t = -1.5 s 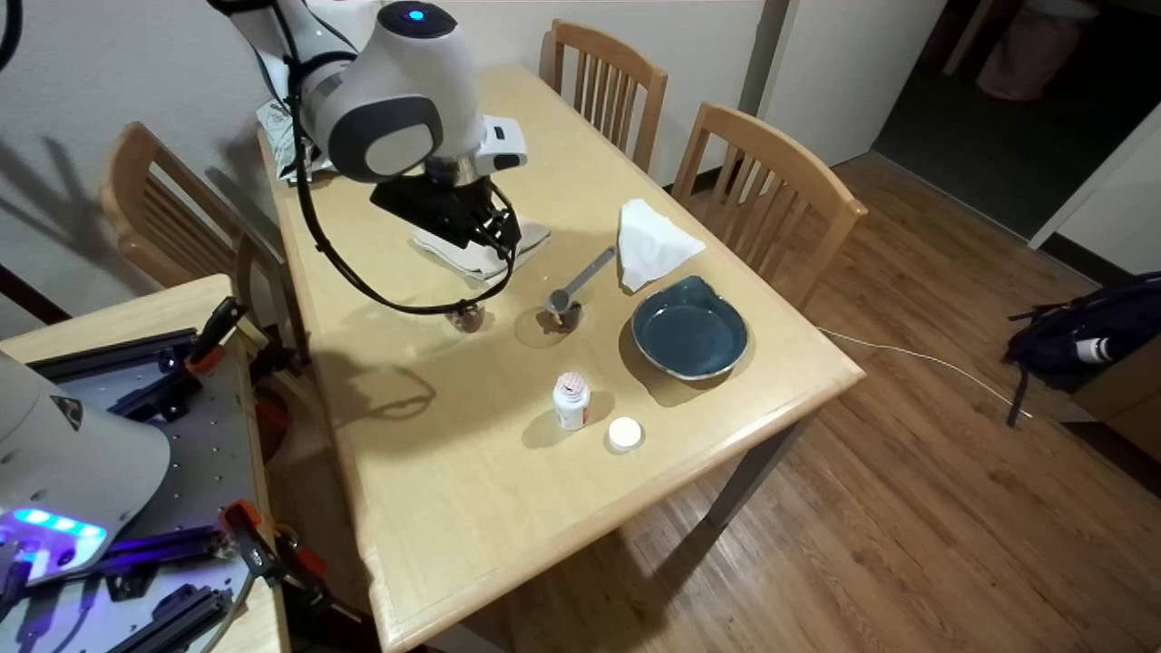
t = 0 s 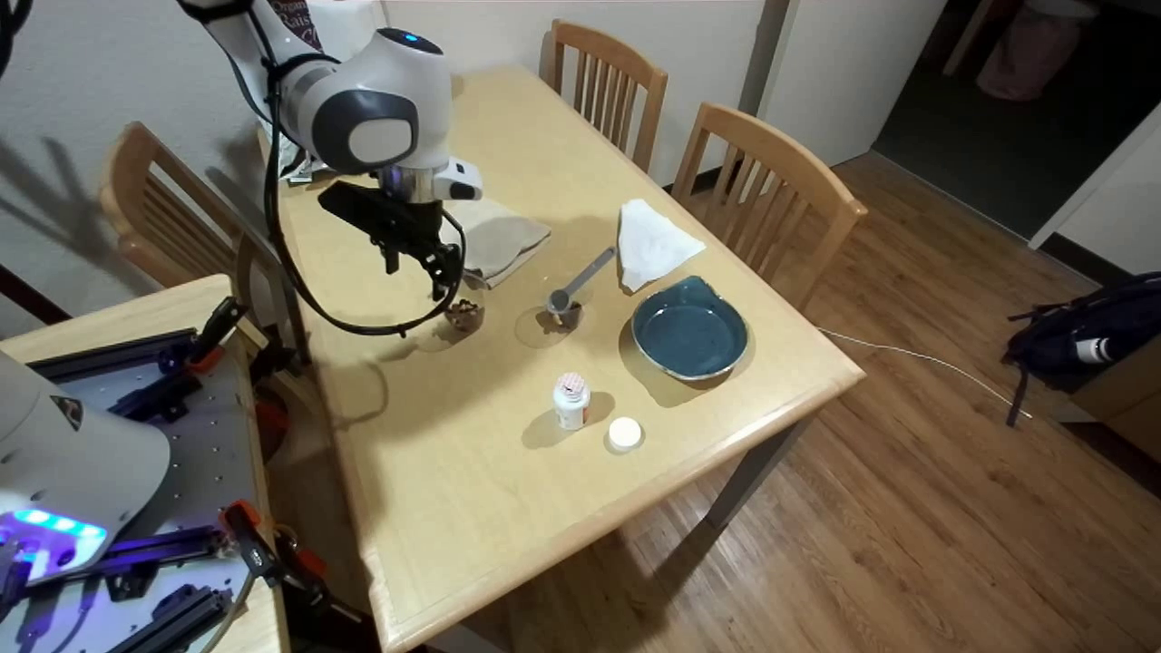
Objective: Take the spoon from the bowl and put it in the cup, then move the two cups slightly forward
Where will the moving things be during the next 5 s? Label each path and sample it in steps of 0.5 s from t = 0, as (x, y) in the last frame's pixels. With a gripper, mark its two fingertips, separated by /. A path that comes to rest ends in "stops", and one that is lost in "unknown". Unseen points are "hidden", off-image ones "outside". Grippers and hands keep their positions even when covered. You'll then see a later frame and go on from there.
clear cup with cereal: (457, 308) (453, 305) (448, 302) (452, 296) (461, 277) (473, 249) (503, 242) (533, 241) (530, 243) (526, 244) (524, 251)
gripper: (437, 298)/(395, 274) (444, 293)/(404, 272) (438, 301)/(419, 291) (436, 297)/(433, 296) (444, 275)/(441, 274) (453, 242)/(450, 242) (499, 231)/(496, 231) (520, 239)/(517, 238) stops

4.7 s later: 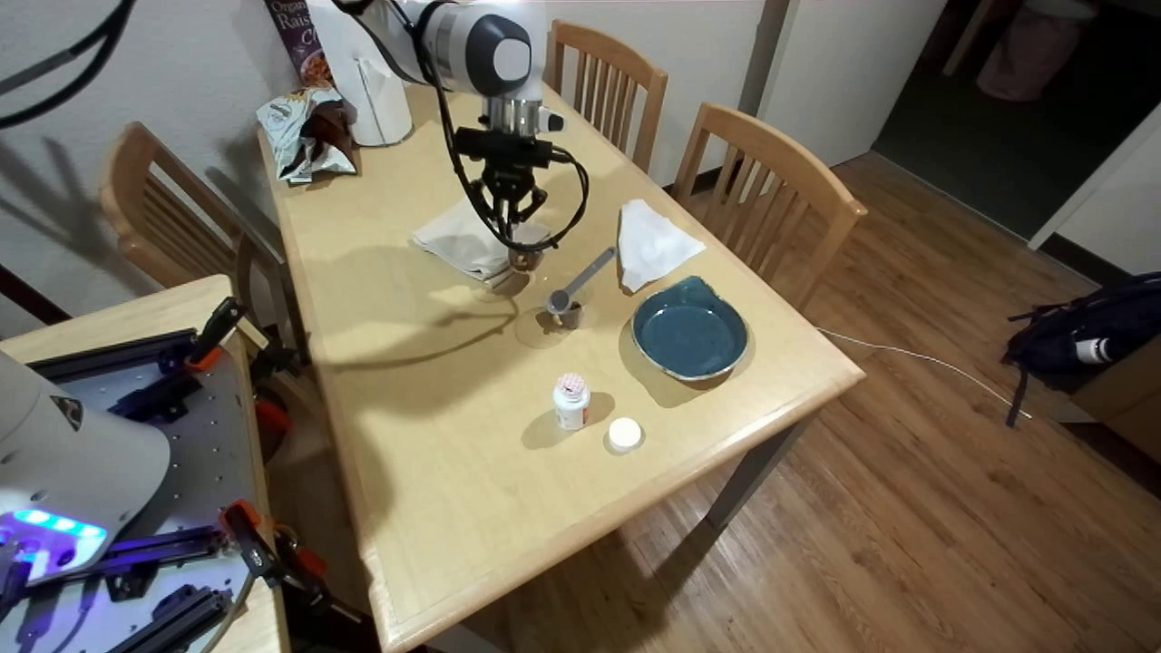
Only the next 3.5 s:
clear cup with cereal: (524, 245) (521, 258) (517, 268) (519, 267) (527, 262) (534, 257) stops
gripper: (508, 243)/(505, 242) (513, 243)/(510, 243) (502, 265)/(499, 264) (511, 256)/(508, 256) (518, 252)/(513, 251) (525, 258)/(496, 255) (534, 230)/(486, 227) (517, 194)/(467, 188)

